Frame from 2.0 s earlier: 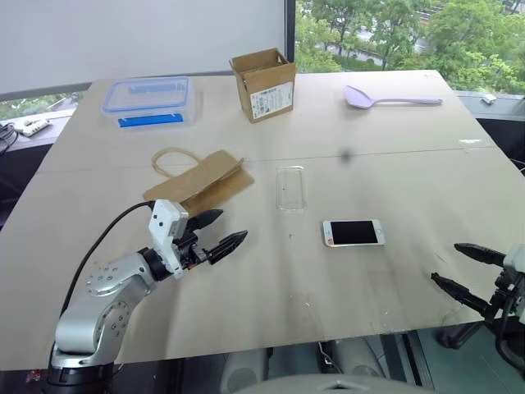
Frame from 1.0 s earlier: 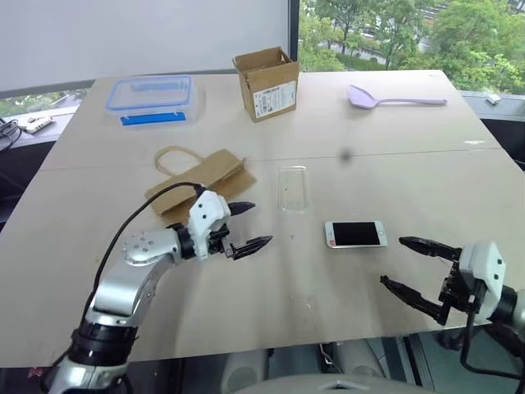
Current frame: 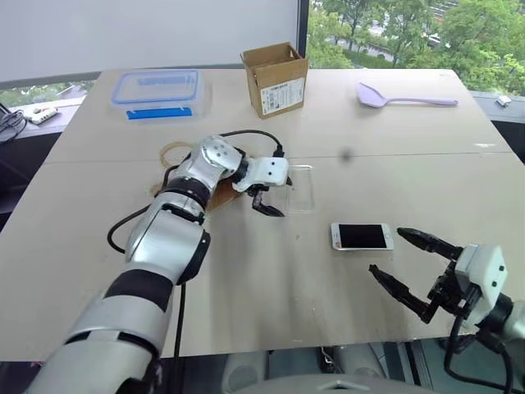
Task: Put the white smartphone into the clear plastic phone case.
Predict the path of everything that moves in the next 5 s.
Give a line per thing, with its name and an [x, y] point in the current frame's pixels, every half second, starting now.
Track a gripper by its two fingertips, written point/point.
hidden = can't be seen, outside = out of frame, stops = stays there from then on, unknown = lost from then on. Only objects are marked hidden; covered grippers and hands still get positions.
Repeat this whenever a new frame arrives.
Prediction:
clear plastic phone case: [299, 188] [296, 189] [284, 193] [281, 195] [279, 195] [293, 213] [311, 218] [300, 220] [309, 220] [317, 215] [318, 213]
white smartphone: [362, 236] [363, 235] [363, 235] [363, 236] [361, 234] [361, 234] [361, 234] [362, 234] [371, 236] [382, 239] [384, 238]
left gripper: [292, 185]/[285, 216] [295, 189]/[289, 210] [296, 194]/[295, 201] [292, 192]/[292, 208] [289, 202]/[289, 209] [304, 224]/[305, 228] [322, 229]/[322, 232] [311, 231]/[311, 234] [320, 229]/[321, 235] [330, 221]/[331, 232] [330, 206]/[337, 235]
right gripper: [397, 230]/[369, 267] [396, 228]/[366, 264] [391, 225]/[362, 262] [387, 225]/[360, 262] [391, 231]/[364, 267] [389, 229]/[363, 266] [389, 229]/[363, 266] [389, 231]/[363, 269] [390, 230]/[365, 268] [391, 228]/[367, 265] [395, 235]/[375, 272]

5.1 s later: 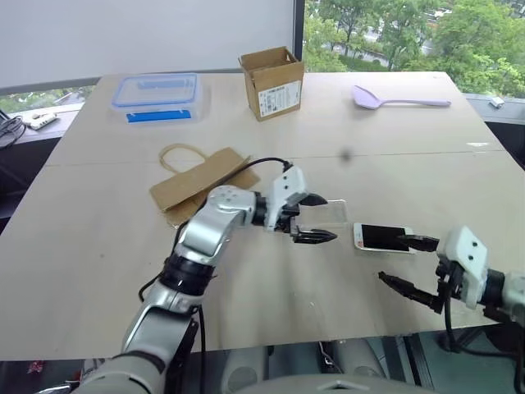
white smartphone: [384, 238] [384, 238] [382, 237] [383, 242] [380, 243] [377, 234] [363, 203] [331, 205] [324, 209] [328, 210] [329, 212]
left gripper: [328, 202]/[337, 236] [294, 207]/[308, 243] [289, 218]/[304, 254] [285, 216]/[299, 254] [281, 218]/[296, 254] [276, 224]/[291, 260] [262, 229]/[276, 263] [259, 227]/[273, 261] [260, 226]/[275, 259] [261, 221]/[277, 254] [265, 218]/[281, 250]
right gripper: [396, 238]/[378, 274] [398, 222]/[389, 254] [390, 223]/[388, 254] [387, 228]/[388, 238] [385, 229]/[384, 261] [381, 222]/[380, 250] [367, 192]/[366, 220] [335, 192]/[336, 220] [327, 195]/[330, 222] [331, 195]/[334, 222] [329, 193]/[331, 218]

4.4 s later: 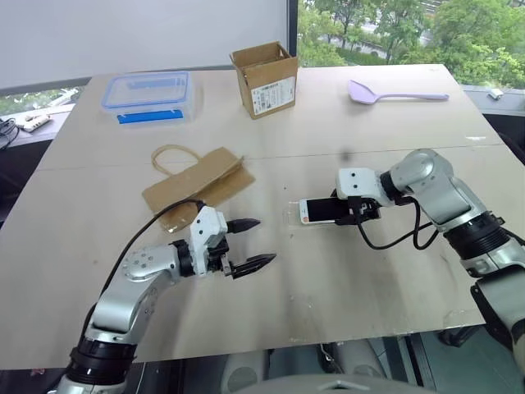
white smartphone: [328, 210] [328, 212] [329, 214] [329, 214] [327, 215] [327, 216] [329, 216] [329, 214] [320, 215] [315, 214] [314, 214]
left gripper: [261, 222]/[276, 254] [264, 219]/[280, 251] [267, 216]/[283, 247] [269, 225]/[278, 241] [268, 232]/[271, 237] [267, 235]/[268, 237] [271, 233]/[272, 235] [283, 221]/[285, 223] [289, 218]/[290, 220] stops
right gripper: [331, 195]/[335, 222] [330, 194]/[332, 219] [328, 192]/[329, 215] [320, 198]/[321, 208] [306, 207]/[306, 211] [300, 213]/[300, 215] [309, 210]/[310, 213] [349, 196]/[349, 199] [348, 206]/[348, 209] [343, 204]/[343, 207] [345, 213]/[345, 216]

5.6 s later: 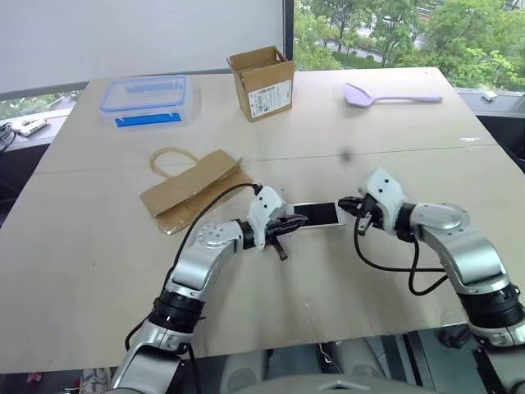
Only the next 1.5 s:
left gripper: [307, 217]/[308, 219] [304, 219]/[305, 222] [302, 223]/[302, 225] [300, 226]/[301, 228]
right gripper: [338, 201]/[338, 204] [336, 207]/[336, 209] [331, 212]/[331, 215] [329, 215]/[329, 218]

